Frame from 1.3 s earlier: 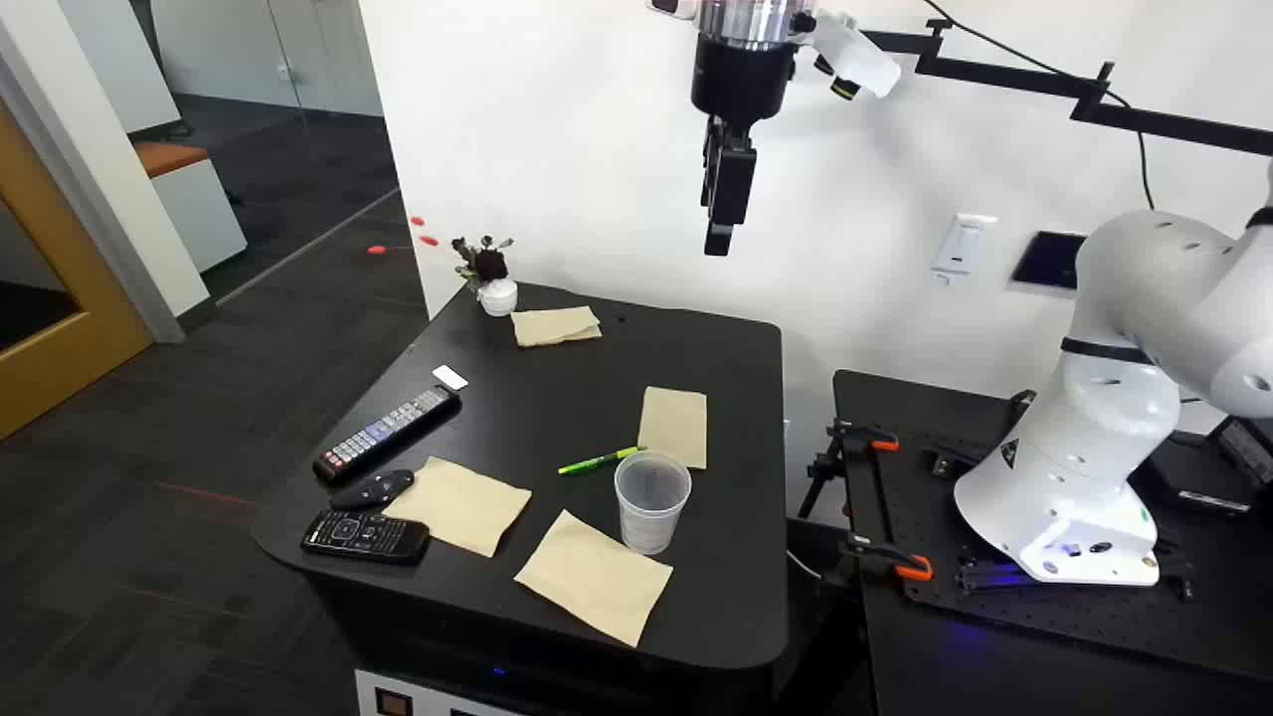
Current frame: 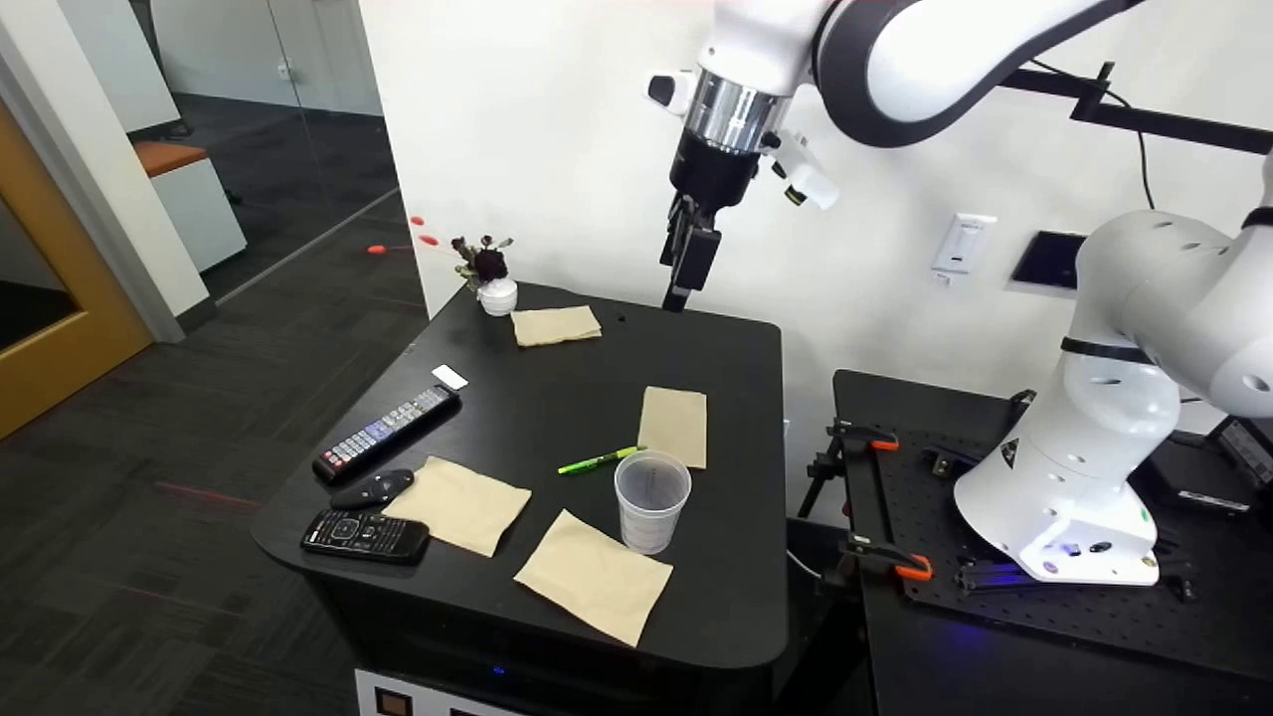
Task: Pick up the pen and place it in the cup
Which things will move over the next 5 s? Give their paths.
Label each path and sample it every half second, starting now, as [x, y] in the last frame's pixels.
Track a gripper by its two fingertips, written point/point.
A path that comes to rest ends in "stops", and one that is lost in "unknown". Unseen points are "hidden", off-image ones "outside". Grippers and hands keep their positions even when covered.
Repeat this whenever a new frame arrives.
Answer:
green pen: [601, 459] [601, 459] [601, 459] [601, 459] [601, 459] [601, 459] [601, 459] [601, 459] [600, 458] [596, 452] [578, 420]
gripper: [666, 263]/[670, 306] [665, 280]/[672, 322] [654, 288]/[662, 332] [648, 342]/[664, 384] [643, 380]/[662, 421] [629, 397]/[650, 439] [613, 405]/[635, 449] [605, 415]/[628, 458] [604, 437]/[620, 465] [604, 446]/[607, 452] [589, 418]/[591, 424]

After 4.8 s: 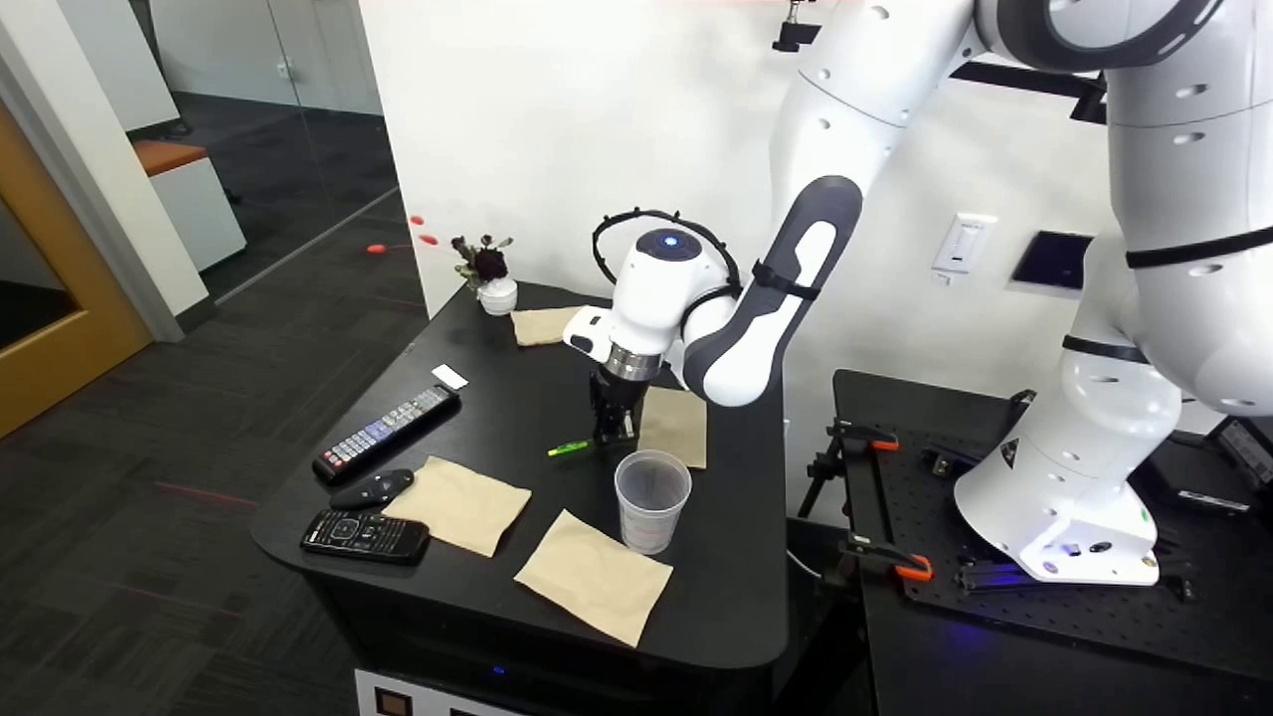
green pen: [591, 442] [558, 391] [523, 378] [488, 393] [526, 359] [557, 363] [557, 378] [566, 408] [576, 424] [561, 412] [546, 392]
gripper: [600, 437]/[602, 443] [568, 384]/[569, 390] [535, 377]/[536, 384] [501, 390]/[503, 397] [542, 359]/[545, 364] [568, 363]/[573, 367] [568, 380]/[573, 384] [576, 409]/[582, 412] [592, 432]/[599, 434] [560, 409]/[566, 411] [554, 391]/[557, 395]

